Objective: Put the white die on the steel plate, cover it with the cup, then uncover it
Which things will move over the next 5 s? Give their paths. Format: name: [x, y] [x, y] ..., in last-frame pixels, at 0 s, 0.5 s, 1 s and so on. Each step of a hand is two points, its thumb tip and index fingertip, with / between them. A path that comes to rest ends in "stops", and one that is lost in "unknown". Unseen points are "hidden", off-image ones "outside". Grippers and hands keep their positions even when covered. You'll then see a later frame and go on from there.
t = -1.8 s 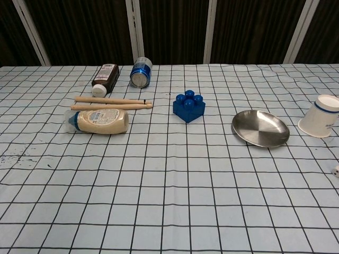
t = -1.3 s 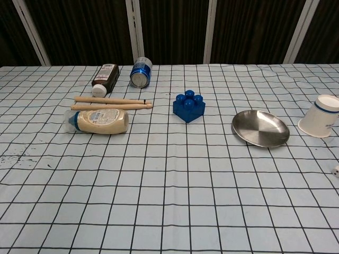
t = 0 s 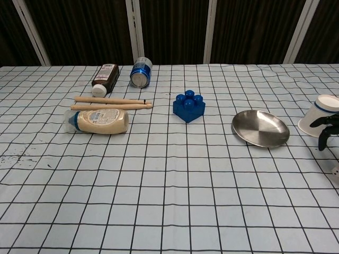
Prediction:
white die: [337, 171] [337, 171] [337, 171] [337, 172] [337, 172] [335, 172] hidden [308, 130] [259, 126] [244, 119] [251, 121]
five-fingered robot hand: [338, 158]/[321, 149] [338, 165]/[330, 157] [338, 171]/[334, 162] [338, 174]/[336, 165] [338, 174]/[336, 165] [338, 168]/[336, 159] [337, 149]/[335, 140] [312, 133]/[307, 124] [263, 128]/[258, 120] [247, 120]/[243, 113] [254, 122]/[250, 115]

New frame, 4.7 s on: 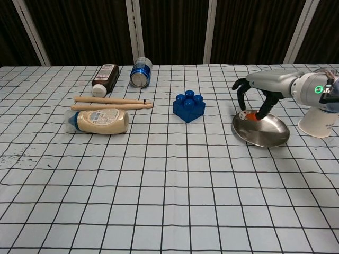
white die: [244, 115] [256, 124] [247, 117] [253, 126] [253, 126] [253, 126] [253, 126] [253, 126] [253, 126] [253, 126] hidden
white paper cup: [320, 117] [320, 117] [320, 117] [320, 117] [320, 117] [320, 117] [322, 118] [321, 118] [309, 102] [270, 108] [258, 114]
five-fingered robot hand: [247, 116]/[243, 110] [258, 125]/[255, 119] [264, 121]/[247, 98] [279, 116]/[256, 79] [329, 103]/[304, 70] [338, 110]/[316, 83] [336, 113]/[321, 96] [334, 113]/[322, 97] [325, 95]/[311, 79] [283, 101]/[269, 86] [270, 107]/[256, 92]

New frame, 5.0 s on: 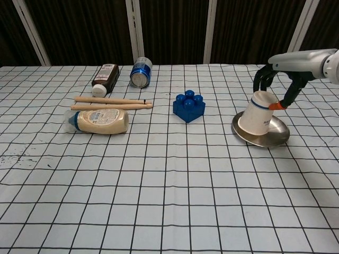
steel plate: [261, 129] [264, 129] [265, 129] [263, 131] [263, 132] [264, 134] [264, 134] [272, 138] [263, 141] [254, 134] [255, 139]
white paper cup: [258, 114] [268, 119] [271, 124] [262, 117] [265, 121] [266, 128] [260, 120] [277, 128] [255, 127] [266, 117] [258, 127]
five-fingered robot hand: [270, 107]/[256, 92] [279, 113]/[266, 97] [283, 117]/[268, 102] [273, 111]/[260, 95] [277, 115]/[263, 99] [278, 123]/[263, 106] [272, 114]/[259, 99] [289, 124]/[274, 107] [268, 122]/[251, 106] [284, 112]/[271, 96] [280, 123]/[264, 106]

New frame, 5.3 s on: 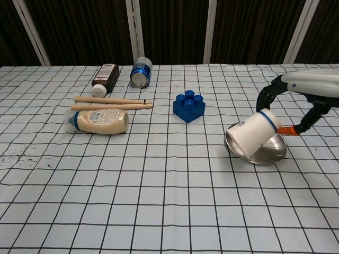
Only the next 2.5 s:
white paper cup: [253, 133] [289, 82] [331, 98] [327, 106] stops
five-fingered robot hand: [278, 130]/[260, 112] [311, 81]/[296, 63] [338, 97]/[337, 78] [338, 99]/[330, 82] [338, 92]/[327, 69] [338, 87]/[320, 57]

